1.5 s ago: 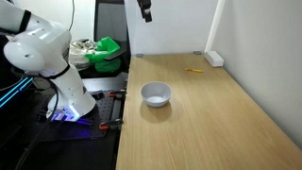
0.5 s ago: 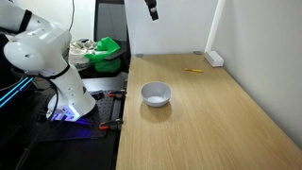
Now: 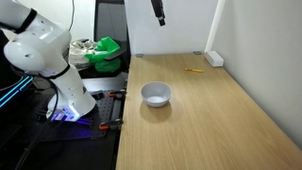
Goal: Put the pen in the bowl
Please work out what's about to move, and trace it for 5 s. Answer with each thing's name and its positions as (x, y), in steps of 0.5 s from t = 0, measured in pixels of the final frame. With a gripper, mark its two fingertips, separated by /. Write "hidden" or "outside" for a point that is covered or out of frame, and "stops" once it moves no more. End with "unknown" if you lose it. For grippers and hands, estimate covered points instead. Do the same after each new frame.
gripper: (164, 24)/(163, 18) (172, 29)/(174, 20) (180, 34)/(182, 26) (181, 36)/(183, 28) (179, 38)/(181, 31) (182, 43)/(184, 36) (183, 51)/(185, 44) (186, 57)/(187, 50) (189, 61)/(191, 54) (193, 64)/(194, 57) (193, 66)/(193, 59)

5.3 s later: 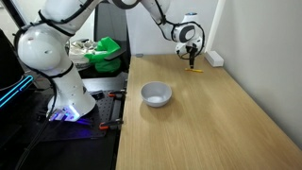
yellow pen: (194, 70) (194, 70) (194, 70) (194, 70) (194, 70) (196, 65) (199, 58) (197, 53) (187, 53) (176, 60) (167, 67)
gripper: (193, 68)/(193, 61) (193, 69)/(193, 63) (193, 71)/(193, 64) (193, 71)/(194, 67) (195, 69)/(195, 69) (196, 66)/(196, 66) (200, 57)/(200, 56) (198, 52)/(199, 52) (185, 53)/(186, 53) (174, 60)/(175, 60) (165, 68)/(167, 67)

